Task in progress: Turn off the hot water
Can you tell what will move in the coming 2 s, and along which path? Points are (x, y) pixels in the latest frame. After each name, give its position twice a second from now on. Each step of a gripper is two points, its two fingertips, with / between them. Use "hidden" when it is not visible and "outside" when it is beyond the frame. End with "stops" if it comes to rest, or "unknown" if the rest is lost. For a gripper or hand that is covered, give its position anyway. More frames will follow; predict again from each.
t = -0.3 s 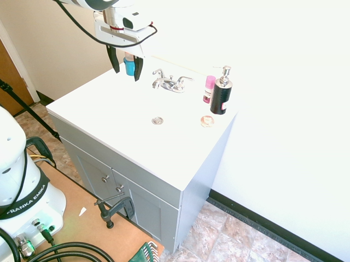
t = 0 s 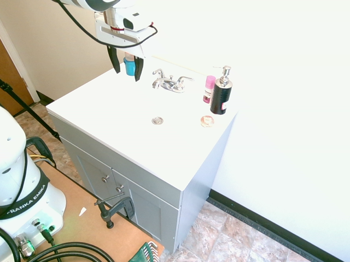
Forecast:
robot gripper with black fingers: (118, 73)/(137, 81) (142, 71)/(157, 76) (158, 73)/(170, 75) (154, 74)/(166, 77) (153, 71)/(165, 74)

